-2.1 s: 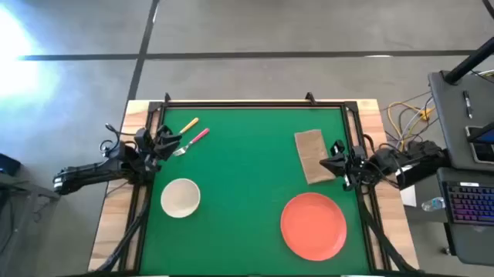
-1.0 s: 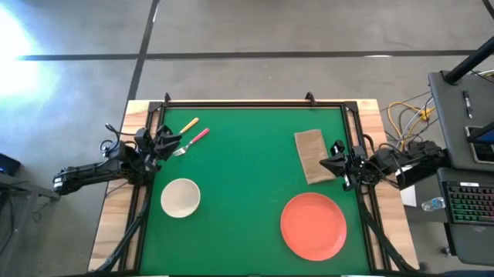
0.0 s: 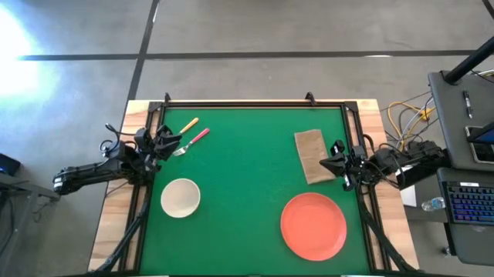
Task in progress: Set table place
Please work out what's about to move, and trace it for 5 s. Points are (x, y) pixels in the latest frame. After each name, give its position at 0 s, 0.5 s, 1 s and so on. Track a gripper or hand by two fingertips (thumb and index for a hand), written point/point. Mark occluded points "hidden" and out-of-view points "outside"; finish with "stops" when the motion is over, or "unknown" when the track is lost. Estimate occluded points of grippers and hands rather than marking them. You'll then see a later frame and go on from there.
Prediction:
robot's left gripper: (183, 137)/(181, 142) (183, 137)/(181, 142) (183, 137)/(181, 142) (183, 137)/(181, 142) (183, 137)/(181, 142) (166, 125)/(164, 130) (144, 115)/(141, 120) (144, 113)/(141, 117) (153, 107)/(151, 111) (194, 116)/(193, 120) (213, 124)/(214, 129)
robot's right gripper: (321, 162)/(321, 162) (321, 162)/(321, 162) (321, 162)/(321, 162) (321, 162)/(321, 162) (321, 162)/(321, 162) (338, 150)/(338, 150) (346, 145)/(346, 145) (348, 144)/(348, 144) (352, 133)/(352, 133) (356, 131)/(356, 131) (337, 130)/(337, 130)

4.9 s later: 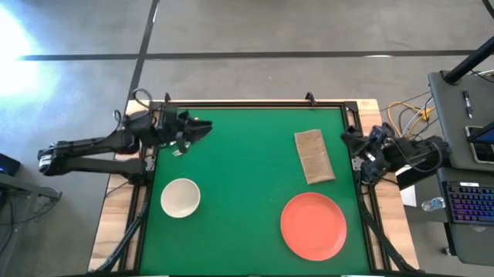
coral plate: (313, 226) (313, 226) (313, 226) (313, 226) (313, 226) (313, 226) (311, 226) (296, 222) (266, 200) (253, 185) (254, 177)
robot's left gripper: (211, 121)/(211, 125) (204, 142)/(206, 147) (216, 144)/(218, 149) (220, 151)/(222, 156) (220, 152)/(222, 157) (220, 152)/(222, 157) (220, 152)/(222, 157) (220, 154)/(223, 159) (219, 169)/(221, 175) (214, 182)/(217, 187) (215, 180)/(218, 185)
robot's right gripper: (342, 133)/(342, 133) (332, 126)/(332, 126) (327, 166)/(328, 165) (334, 188)/(336, 184) (329, 198)/(331, 193) (324, 201)/(327, 196) (318, 203)/(320, 199) (304, 193)/(304, 193) (275, 177)/(276, 177) (264, 159)/(265, 159) (265, 155)/(266, 154)

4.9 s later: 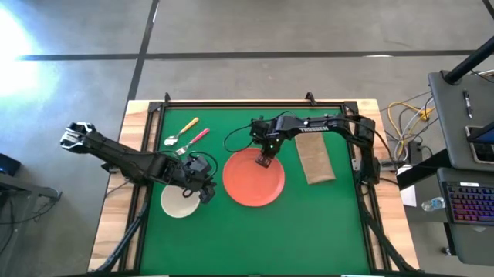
white bowl: (181, 198) (181, 198) (181, 198) (181, 198) (181, 198) (181, 198) (182, 200) (188, 200) (210, 185) (237, 173) (252, 174)
robot's left gripper: (215, 180)/(218, 185) (216, 179)/(219, 184) (213, 171)/(216, 176) (176, 172)/(179, 177) (181, 177)/(183, 183) (176, 181)/(177, 187) (175, 183)/(177, 188) (185, 189)/(185, 189) (203, 174)/(203, 174) (234, 156)/(234, 156) (247, 163)/(247, 163)
robot's right gripper: (266, 156)/(266, 155) (266, 157)/(269, 152) (264, 140)/(268, 135) (268, 141)/(272, 136) (269, 148)/(273, 143) (269, 150)/(273, 145) (268, 149)/(271, 143) (268, 149)/(272, 144) (275, 139)/(279, 134) (298, 129)/(303, 127) (306, 130)/(312, 128)

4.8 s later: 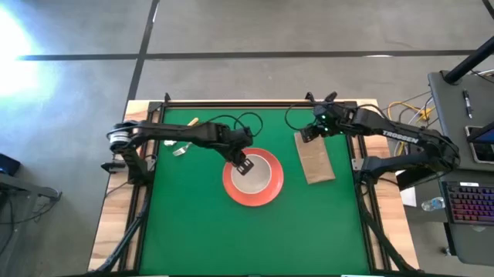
robot's left gripper: (245, 161)/(245, 161) (248, 165)/(248, 165) (248, 164)/(248, 164) (247, 162)/(249, 164) (237, 152)/(239, 155) (215, 143)/(218, 145) (193, 133)/(196, 133) (180, 132)/(183, 133) (183, 127)/(185, 128) (189, 121)/(191, 122) (185, 127)/(188, 128)
robot's right gripper: (305, 130)/(310, 128) (306, 131)/(311, 129) (305, 132)/(311, 130) (304, 131)/(310, 129) (303, 130)/(308, 128) (281, 135)/(285, 133) (267, 128)/(270, 124) (271, 135)/(274, 131) (273, 139)/(277, 135) stops

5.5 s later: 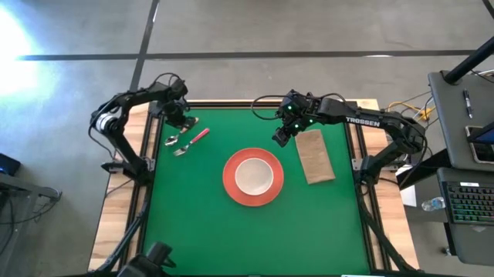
yellow-handled spoon: (181, 132) (184, 133) (184, 133) (184, 135) (184, 134) (191, 121) (216, 124) (245, 138) (248, 157) (248, 168) (250, 168)
robot's left gripper: (181, 128)/(184, 129) (184, 126)/(186, 127) (184, 131)/(186, 132) (185, 135)/(187, 136) (186, 135)/(186, 135) (191, 124)/(191, 124) (215, 126)/(215, 126) (248, 142)/(248, 142) (250, 163)/(250, 163) (249, 170)/(249, 170) (248, 170)/(248, 170)
robot's right gripper: (273, 139)/(277, 135) (273, 138)/(277, 135) (273, 137)/(276, 134) (273, 137)/(276, 133) (273, 136)/(277, 132) (273, 135)/(277, 131) (283, 138)/(286, 134) (292, 139)/(294, 136) (304, 148)/(307, 146) (296, 152)/(298, 149) (297, 150)/(299, 148)

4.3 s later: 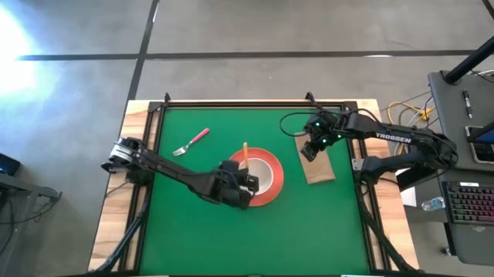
passer-by's hand: outside outside outside outside outside outside (69, 198)/(73, 207) (99, 110)/(101, 117) (111, 26)/(117, 28) outside outside
robot's left gripper: (249, 170)/(249, 170) (248, 169)/(248, 169) (248, 172)/(249, 172) (243, 168)/(249, 170) (256, 136)/(260, 139) (262, 144)/(262, 144) (260, 144)/(260, 145) (249, 156)/(249, 156) (252, 158)/(252, 158) (236, 143)/(236, 143) (244, 148)/(245, 148)
robot's right gripper: (301, 152)/(303, 150) (297, 151)/(298, 149) (296, 150)/(298, 148) (297, 149)/(299, 146) (297, 151)/(300, 149) (297, 150)/(298, 148) (296, 148)/(297, 147) (296, 148)/(298, 146) (296, 147)/(297, 146) (281, 153)/(282, 152) (275, 148)/(276, 147)

